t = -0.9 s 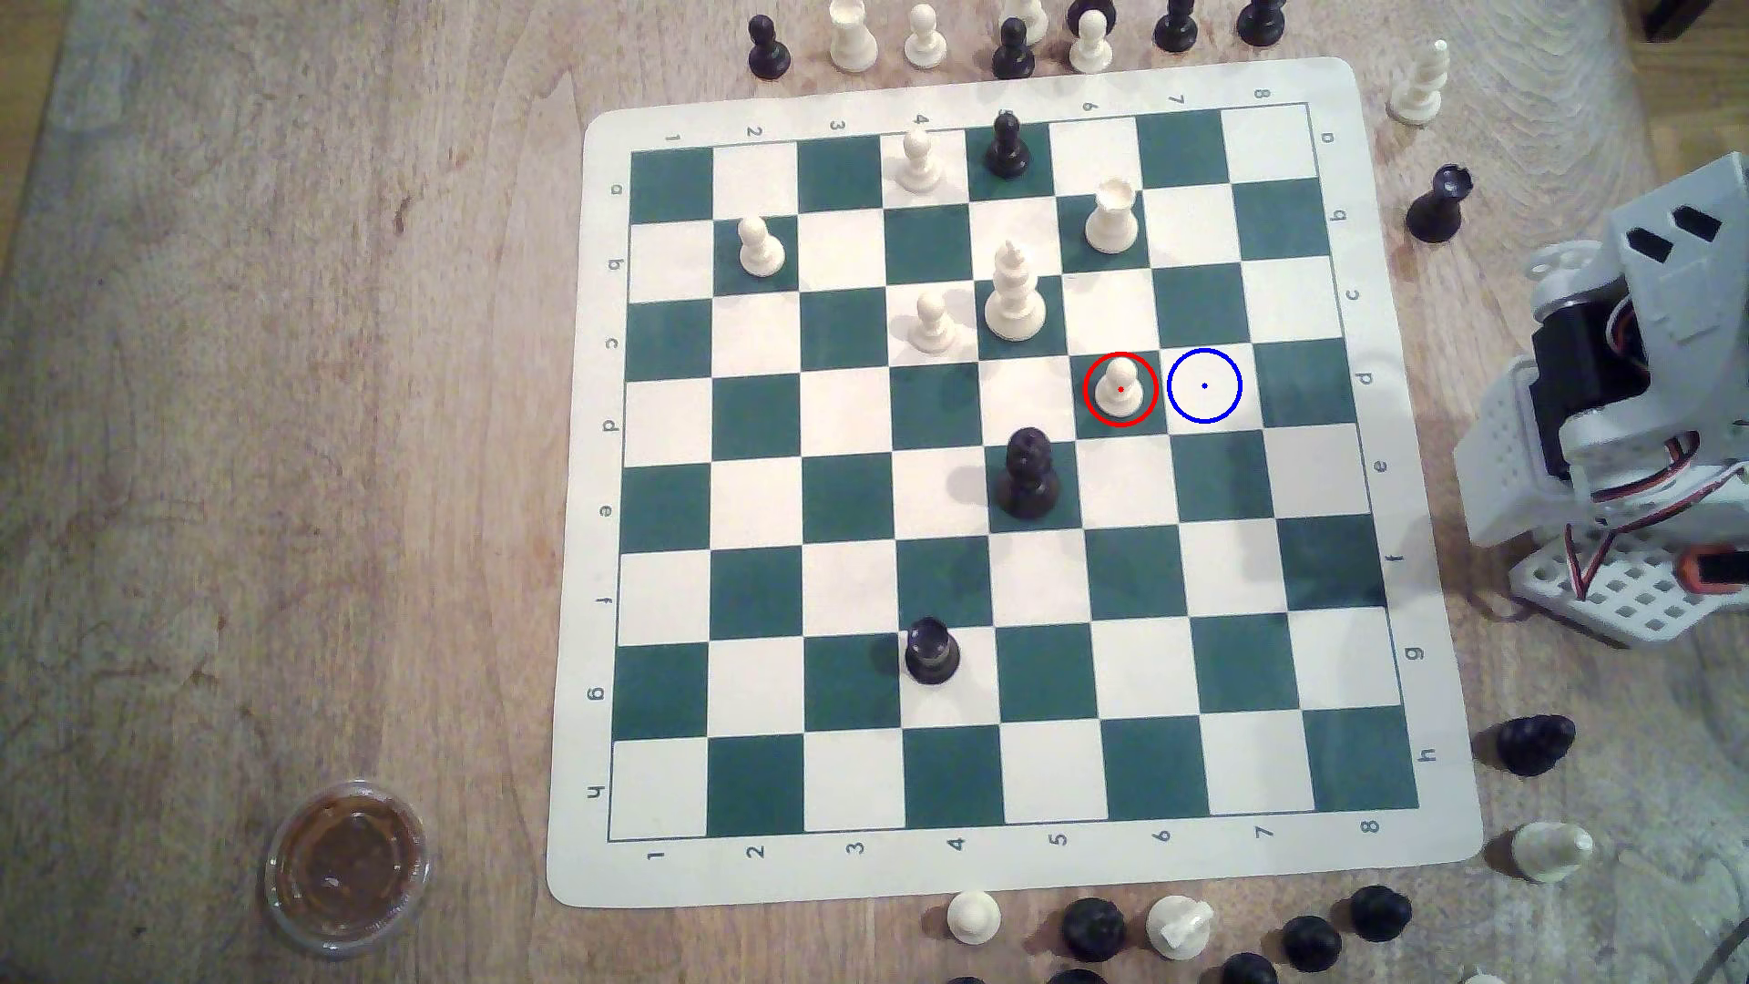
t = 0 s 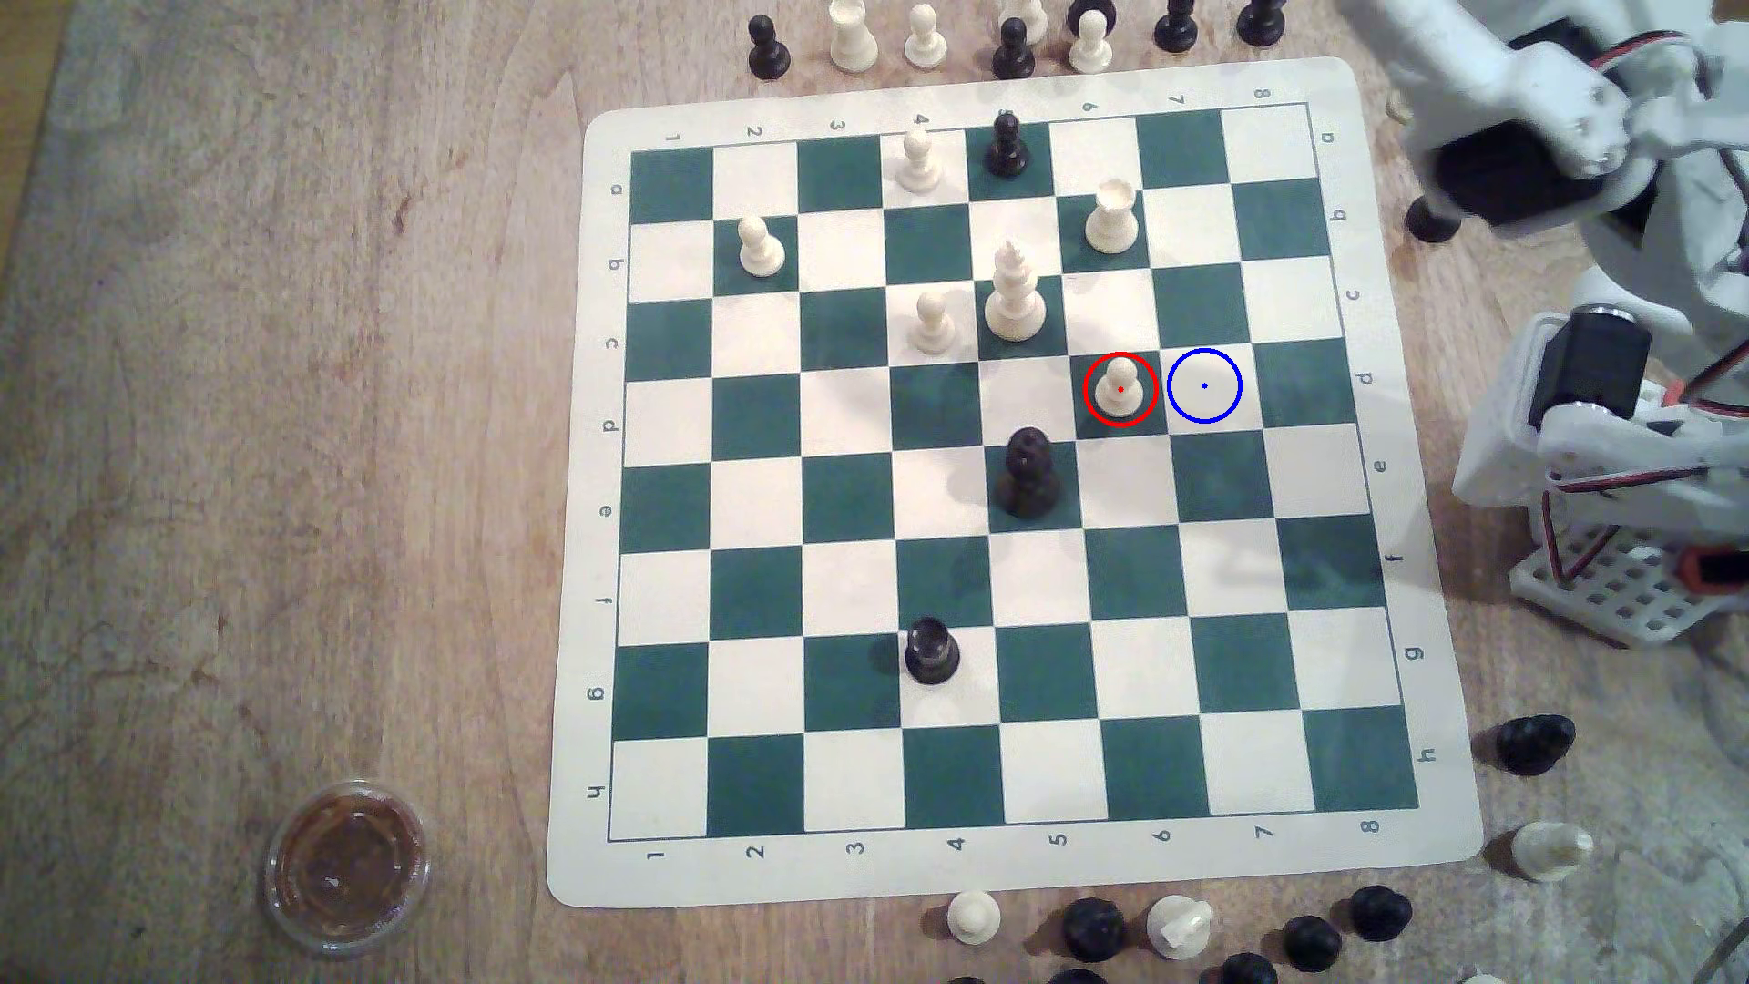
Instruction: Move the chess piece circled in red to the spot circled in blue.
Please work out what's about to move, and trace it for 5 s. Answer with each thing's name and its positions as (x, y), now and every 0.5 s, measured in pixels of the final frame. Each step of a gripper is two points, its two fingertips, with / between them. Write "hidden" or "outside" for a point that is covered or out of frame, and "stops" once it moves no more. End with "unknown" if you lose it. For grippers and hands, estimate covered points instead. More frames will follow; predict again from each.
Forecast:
gripper: outside (1181, 281)/(1181, 281) (1192, 364)/(1209, 316) (1200, 390)/(1224, 329) (1178, 430)/(1190, 380) (1122, 407)/(1134, 359) (1094, 398)/(1106, 352) (1093, 399)/(1104, 355) (1093, 398)/(1097, 378) (1093, 398)/(1097, 383) (1112, 381)/(1115, 366)

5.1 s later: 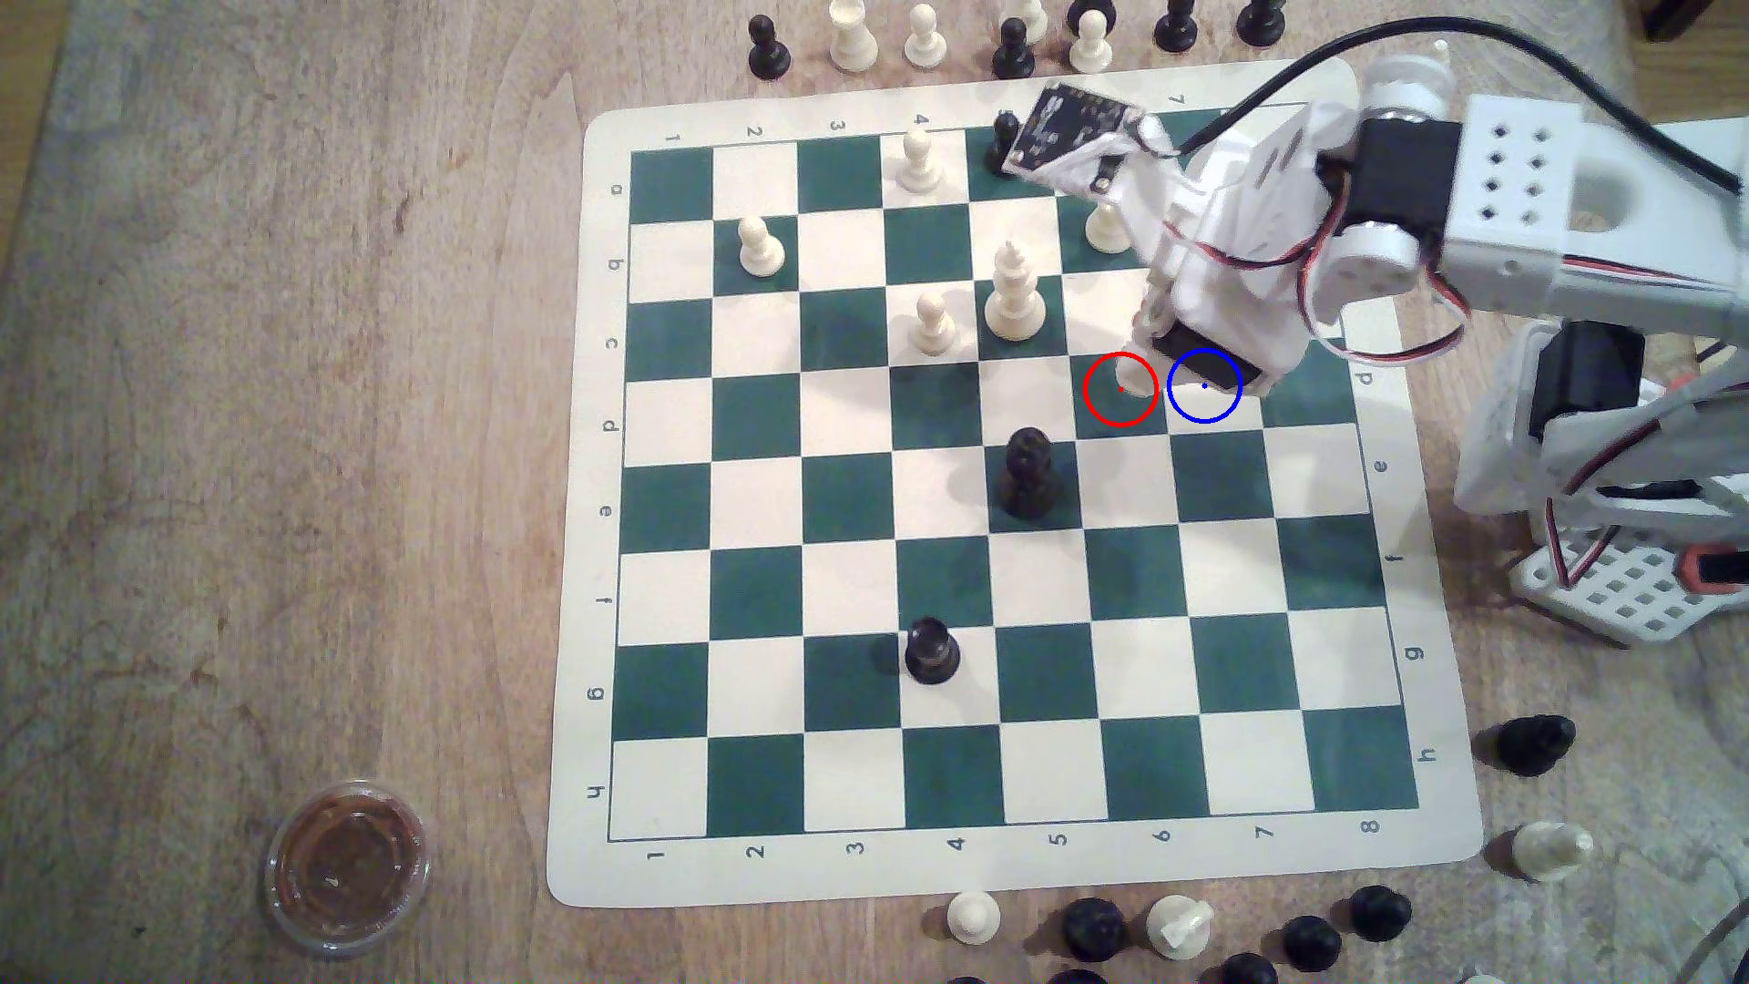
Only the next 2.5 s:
white chess pawn: (1142, 358) (1208, 366) (1206, 380) stops
gripper: (1122, 379)/(1126, 363) (1186, 381)/(1190, 366) (1193, 390)/(1197, 375) (1180, 380)/(1184, 365) (1188, 388)/(1203, 334) (1287, 415)/(1300, 327)

